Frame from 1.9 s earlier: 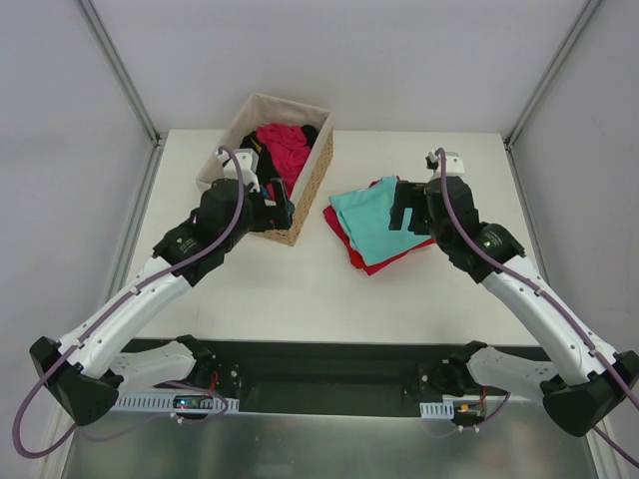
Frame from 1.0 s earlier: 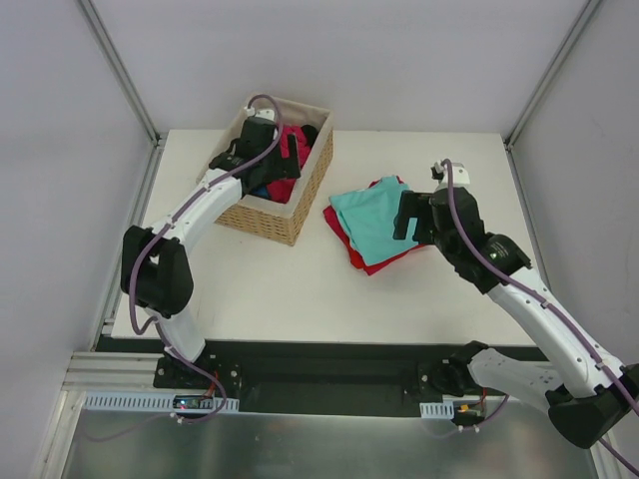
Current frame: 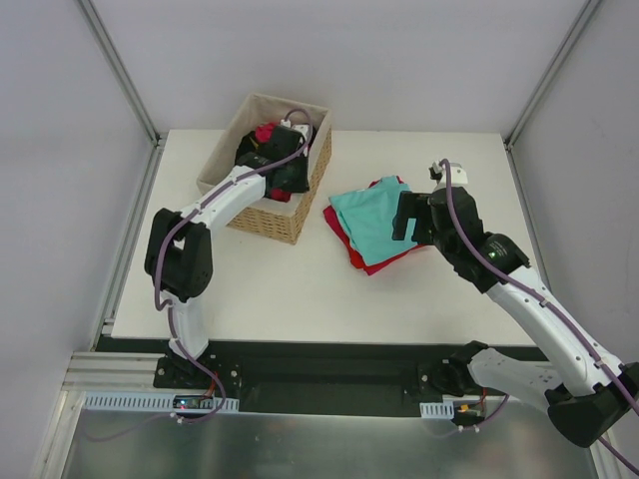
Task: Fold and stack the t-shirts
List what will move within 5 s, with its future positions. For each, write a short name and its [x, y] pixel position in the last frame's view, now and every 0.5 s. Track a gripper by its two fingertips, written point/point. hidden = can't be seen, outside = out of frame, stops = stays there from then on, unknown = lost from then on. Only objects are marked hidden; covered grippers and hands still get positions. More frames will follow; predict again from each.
wicker basket with cloth liner: [267, 169] [228, 164] [192, 158] [169, 154] [162, 155] [161, 156] [161, 156] [160, 155] [160, 154] [155, 156] [155, 157]
crimson pink t-shirt: [281, 158] [239, 153] [203, 148] [180, 145] [176, 144] [174, 143] [174, 143] [173, 142] stops
robot's left gripper: [303, 189]/[305, 189] [263, 180]/[265, 180] [218, 167]/[220, 167] [211, 159]/[213, 159] [173, 140]/[206, 132] [247, 166]/[282, 162] [244, 213]/[278, 206] [214, 216]/[245, 202] [185, 201]/[214, 185] [166, 208]/[195, 193] [169, 184]/[200, 166]
robot's right gripper: [395, 220]/[432, 221] [393, 221]/[430, 222] [390, 222]/[427, 223] [386, 229]/[422, 228] [381, 232]/[416, 229] [388, 236]/[424, 233] [391, 236]/[427, 234] [389, 240]/[425, 237] [386, 243]/[422, 240] [381, 244]/[416, 241] [373, 234]/[409, 231]

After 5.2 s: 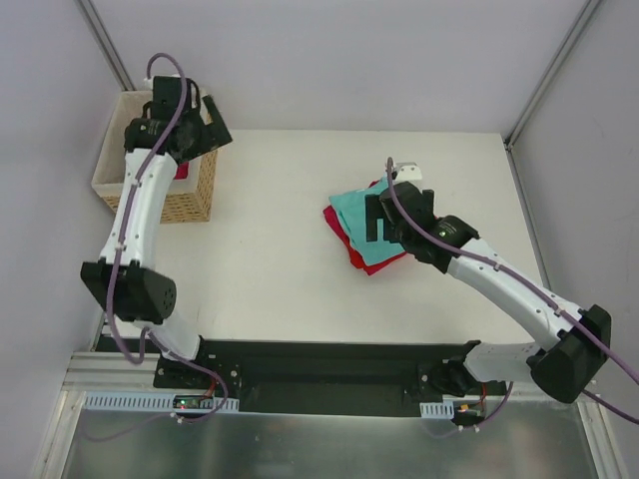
stack of folded teal and red t-shirts: [379, 225] [379, 225] [379, 225] [386, 219] [413, 202] [433, 179] [436, 177] [440, 175] [444, 175] [449, 175] [451, 175]
robot's left gripper: [189, 156]/[225, 141] [227, 226]/[263, 217] [247, 235]/[282, 228] [248, 235]/[283, 229] [249, 227]/[285, 220] [251, 222]/[287, 215] [255, 219]/[290, 212] [255, 224]/[290, 216] [257, 229]/[291, 221] [260, 227]/[295, 219] [262, 223]/[296, 216]
robot's right gripper: [373, 225]/[410, 221] [355, 228]/[388, 222] [362, 227]/[393, 227] [370, 217]/[400, 223] [399, 198]/[426, 211] [418, 174]/[442, 189] [430, 169]/[455, 184] [410, 137]/[445, 146] [380, 193]/[409, 198] [363, 178]/[391, 183] [372, 182]/[398, 188]

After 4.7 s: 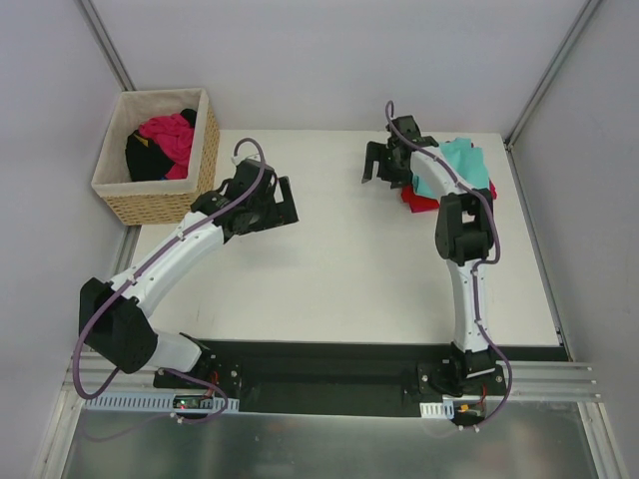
stack of folded teal and red t-shirts: [449, 175] [452, 175] [469, 170] [480, 165] stops
robot's left gripper: [261, 225]/[296, 217] [263, 222]/[298, 214] [263, 220]/[298, 213] [265, 218]/[300, 212] [264, 217]/[299, 211] [233, 190]/[270, 184] [172, 147]/[209, 136] [144, 155]/[175, 141] [152, 175]/[180, 162] [169, 176]/[170, 176] [152, 106]/[152, 106]
robot's right gripper: [365, 181]/[392, 186] [380, 178]/[406, 187] [404, 167]/[428, 179] [410, 160]/[434, 172] [412, 152]/[436, 162] [368, 121]/[399, 125] [346, 219]/[377, 211] [344, 254]/[374, 241] [335, 264]/[365, 249] [335, 265]/[365, 250] [335, 275]/[364, 259]

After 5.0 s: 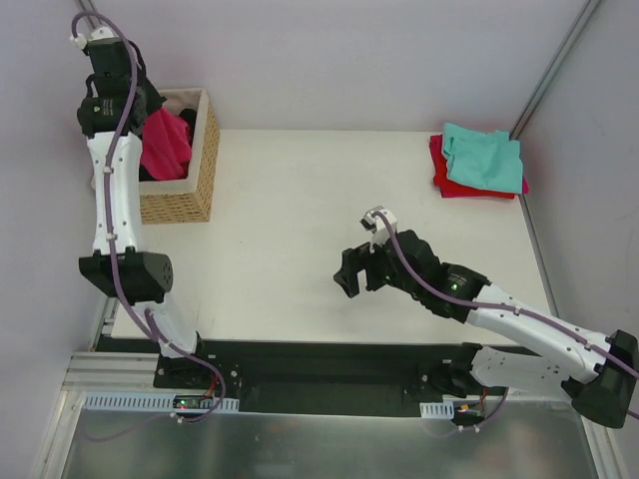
crimson pink t-shirt: [164, 140] [242, 172] [297, 202] [317, 230] [337, 258] [339, 261] [339, 261] [339, 261] [339, 262] [337, 256] [317, 153]
robot's left gripper: [152, 101]/[153, 100] [271, 95]/[272, 95] [376, 258]/[376, 258] [373, 244]/[407, 257] [279, 209]/[315, 208] [249, 236]/[282, 225] [225, 247]/[256, 228] [225, 254]/[256, 235] [224, 255]/[255, 237] stops
robot's right gripper: [335, 276]/[364, 260] [336, 286]/[365, 269] [361, 282]/[394, 267] [389, 277]/[424, 267] [366, 280]/[402, 267] [331, 238]/[365, 227] [299, 216]/[328, 208] [278, 220]/[306, 212] [271, 234]/[297, 225] [289, 223]/[289, 223] [354, 93]/[354, 93]

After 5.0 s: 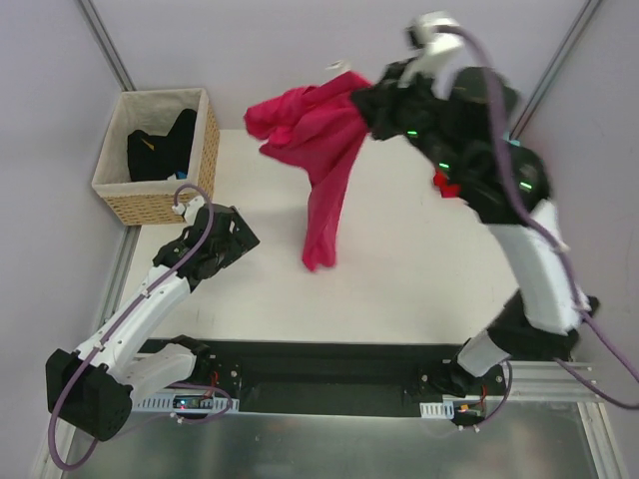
crimson pink t-shirt: [316, 148] [363, 245] [363, 249] [363, 250] [363, 250] [363, 250] [363, 251] [363, 252] [360, 251] [309, 208] [282, 231]
robot's left gripper: [224, 259]/[253, 239] [225, 258]/[254, 238] [246, 251]/[278, 237] [309, 201]/[335, 195] [343, 186]/[355, 184] [337, 189]/[360, 183] [341, 191]/[359, 186] [352, 198]/[352, 198] [331, 206]/[332, 206] [284, 143]/[285, 143] [297, 188]/[298, 188]
robot's right gripper: [354, 93]/[354, 93] [415, 225]/[427, 225] [405, 233]/[445, 234] [389, 247]/[427, 245] [397, 245]/[436, 243] [393, 250]/[430, 246] [392, 251]/[429, 248] [393, 251]/[430, 248] [385, 258]/[421, 255] [383, 256]/[419, 254] [373, 265]/[408, 260]

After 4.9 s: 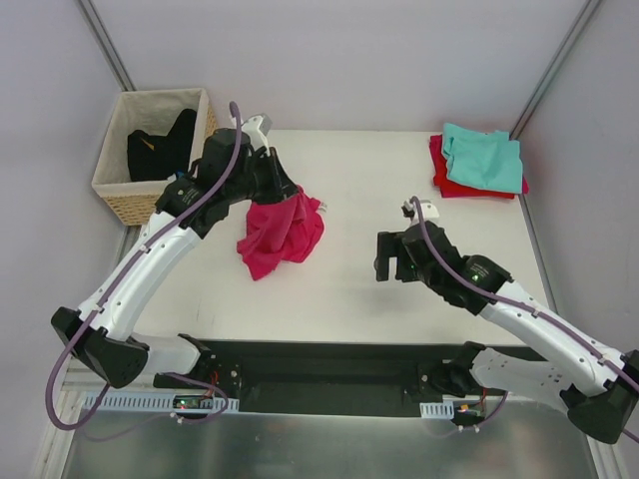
crimson pink t-shirt: [282, 230] [286, 239] [222, 302] [211, 325] [277, 271] [354, 208] [348, 235] [337, 277] [323, 279] [290, 279] [280, 281]
robot's left gripper: [297, 188]/[298, 188] [277, 186]/[277, 186] [105, 223]/[106, 223] [147, 234]/[147, 234] [301, 111]/[302, 111] [404, 105]/[405, 105] [313, 147]/[313, 148] [273, 222]/[273, 223] [248, 205]/[249, 205] [195, 197]/[196, 197] [201, 202]/[202, 202]
robot's right gripper: [376, 263]/[412, 259] [320, 268]/[352, 256] [298, 267]/[329, 255] [287, 277]/[318, 262] [342, 258]/[378, 250] [418, 255]/[458, 260] [386, 258]/[425, 259] [370, 263]/[408, 262] [368, 267]/[406, 265] [367, 293]/[403, 287] [337, 294]/[371, 285]

